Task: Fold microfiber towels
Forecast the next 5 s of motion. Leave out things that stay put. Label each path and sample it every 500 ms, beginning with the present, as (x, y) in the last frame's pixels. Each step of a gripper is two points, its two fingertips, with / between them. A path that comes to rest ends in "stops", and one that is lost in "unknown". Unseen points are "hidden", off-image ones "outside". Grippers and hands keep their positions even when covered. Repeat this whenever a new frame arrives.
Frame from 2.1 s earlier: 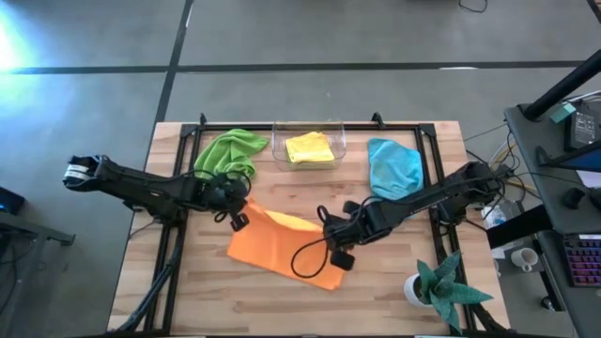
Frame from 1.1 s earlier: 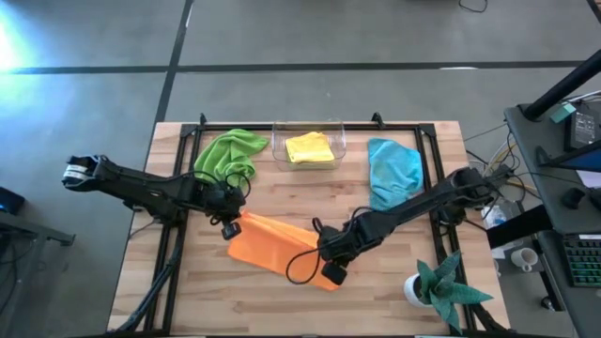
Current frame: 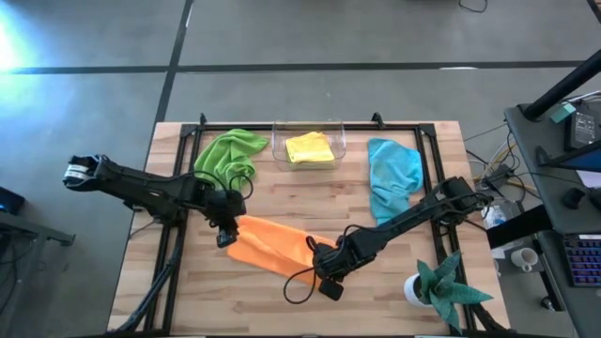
robot's left gripper: (238, 228)/(239, 234) (255, 228)/(256, 234) (254, 234)/(255, 239) (238, 246)/(238, 251) (247, 226)/(249, 231) (251, 229)/(253, 234) (263, 217)/(265, 223) (264, 203)/(267, 209) (275, 225)/(277, 231) (281, 241)/(283, 247) (278, 251)/(280, 257)
robot's right gripper: (330, 275)/(330, 275) (328, 277)/(329, 276) (328, 287)/(330, 282) (328, 287)/(330, 281) (328, 269)/(329, 263) (329, 253)/(331, 248) (334, 257)/(336, 253) (322, 267)/(324, 263) (325, 256)/(327, 252) (328, 248)/(330, 244) (331, 248)/(332, 243)

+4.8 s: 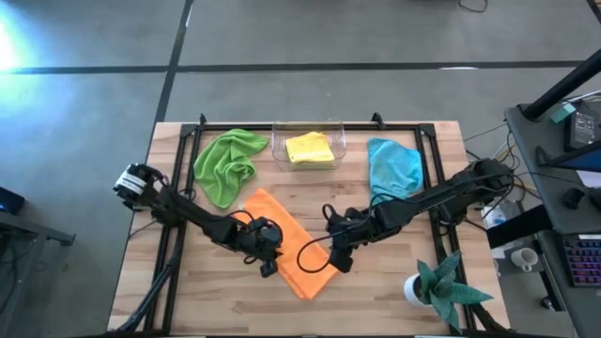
orange microfiber towel: (286, 244) (278, 243) (276, 243) (274, 242) (276, 243) (285, 245) stops
robot's left gripper: (281, 247)/(283, 254) (268, 247)/(269, 254) (270, 228)/(271, 235) (254, 197)/(258, 202) (262, 198)/(265, 203) (292, 199)/(294, 205) (287, 204)/(288, 210) (278, 252)/(276, 260) (273, 274)/(272, 284) (267, 284)/(266, 297) (272, 298)/(271, 310)
robot's right gripper: (331, 248)/(333, 243) (331, 248)/(333, 243) (331, 248)/(333, 243) (331, 248)/(333, 243) (331, 247)/(332, 243) (332, 246)/(333, 241) (334, 247)/(336, 242) (338, 256)/(338, 251) (337, 264)/(335, 258) (328, 282)/(322, 272) (325, 283)/(320, 273)

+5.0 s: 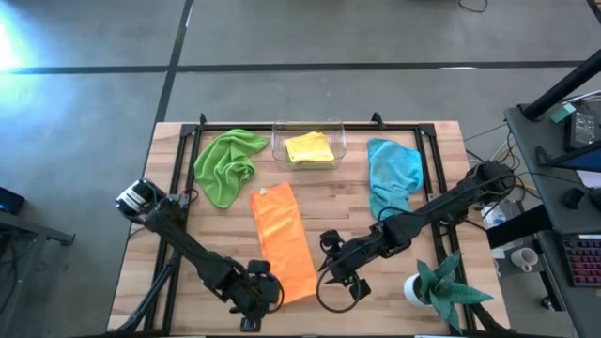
orange microfiber towel: (284, 244) (284, 244) (284, 244) (284, 245) (285, 245) (285, 246) (291, 262) (293, 272) (293, 261) (293, 256) (293, 253)
robot's left gripper: (272, 298)/(271, 310) (276, 296)/(273, 308) (279, 292)/(275, 304) (279, 292)/(275, 303) (281, 292)/(279, 302) (282, 297)/(282, 297) (280, 309)/(280, 310) (280, 316)/(280, 316) (279, 277)/(279, 277) (278, 252)/(278, 252) (276, 239)/(276, 239)
robot's right gripper: (325, 283)/(320, 273) (322, 296)/(317, 285) (318, 299)/(313, 289) (313, 301)/(308, 291) (315, 296)/(312, 288) (311, 294)/(311, 294) (313, 316)/(313, 316) (318, 322)/(318, 322) (308, 274)/(308, 274) (306, 247)/(306, 247) (309, 236)/(309, 236)

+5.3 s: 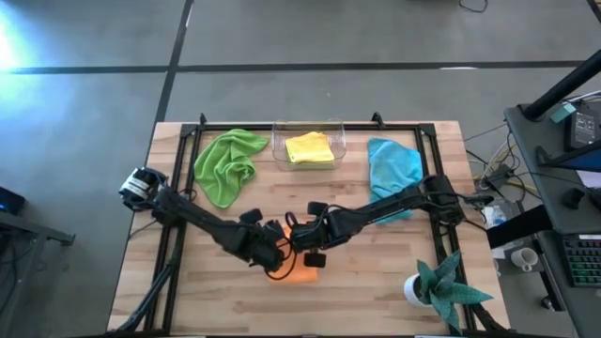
robot's left gripper: (274, 237)/(274, 237) (277, 235)/(277, 236) (276, 235)/(278, 240) (267, 233)/(269, 238) (265, 229)/(267, 234) (265, 247)/(266, 253) (264, 264)/(264, 270) (259, 272)/(257, 283) (274, 265)/(271, 281) (280, 272)/(278, 287) (282, 268)/(281, 282)
robot's right gripper: (307, 234)/(307, 234) (308, 232)/(308, 232) (307, 229)/(307, 229) (306, 231)/(306, 228) (310, 231)/(310, 223) (335, 233)/(336, 225) (348, 262)/(349, 253) (338, 285)/(337, 270) (325, 294)/(320, 280) (317, 294)/(312, 280) (315, 285)/(312, 272)

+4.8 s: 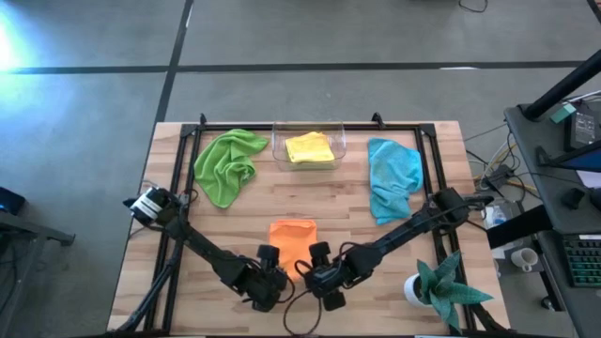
orange microfiber towel: (293, 251) (293, 250) (294, 250) (295, 248) (294, 238) (297, 204) (300, 169) (302, 140) (304, 121) (306, 101) (307, 112)
robot's left gripper: (281, 270)/(279, 285) (281, 271)/(281, 277) (281, 273)/(281, 273) (281, 270)/(281, 270) (280, 247)/(280, 247) (284, 210)/(284, 210) (290, 163)/(291, 164) (296, 122)/(296, 123) (300, 98)/(300, 99) (298, 83)/(299, 84) (295, 98)/(296, 99)
robot's right gripper: (315, 286)/(311, 273) (314, 281)/(312, 269) (312, 275)/(312, 274) (312, 272)/(312, 272) (307, 253)/(307, 253) (307, 211)/(307, 210) (309, 162)/(309, 162) (313, 116)/(313, 116) (317, 98)/(317, 98) (315, 89)/(315, 89) (316, 101)/(316, 101)

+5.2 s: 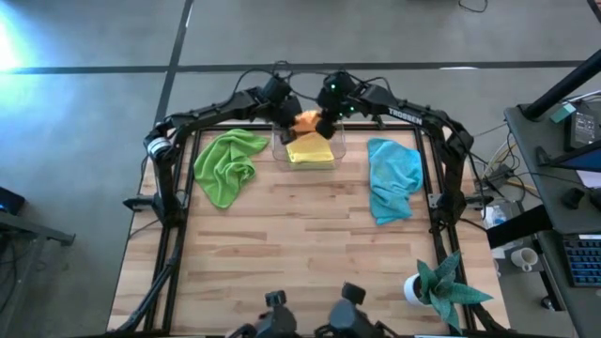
orange microfiber towel: (306, 122) (308, 131) (307, 134) (306, 137) (307, 143) stops
robot's left gripper: (297, 122)/(297, 122) (293, 138)/(293, 139) (294, 147)/(294, 147) (291, 153)/(291, 154) (292, 153)/(292, 153) (291, 150)/(292, 155) (289, 138)/(290, 144) (267, 149)/(269, 155) (242, 176)/(246, 181) (225, 200)/(230, 205) (219, 203)/(224, 208)
robot's right gripper: (319, 117)/(319, 117) (325, 141)/(325, 141) (327, 149)/(327, 149) (327, 154)/(327, 154) (327, 155)/(328, 155) (327, 157)/(328, 155) (327, 150)/(329, 144) (334, 151)/(336, 145) (332, 154)/(334, 149) (330, 152)/(331, 147) (327, 150)/(328, 145)

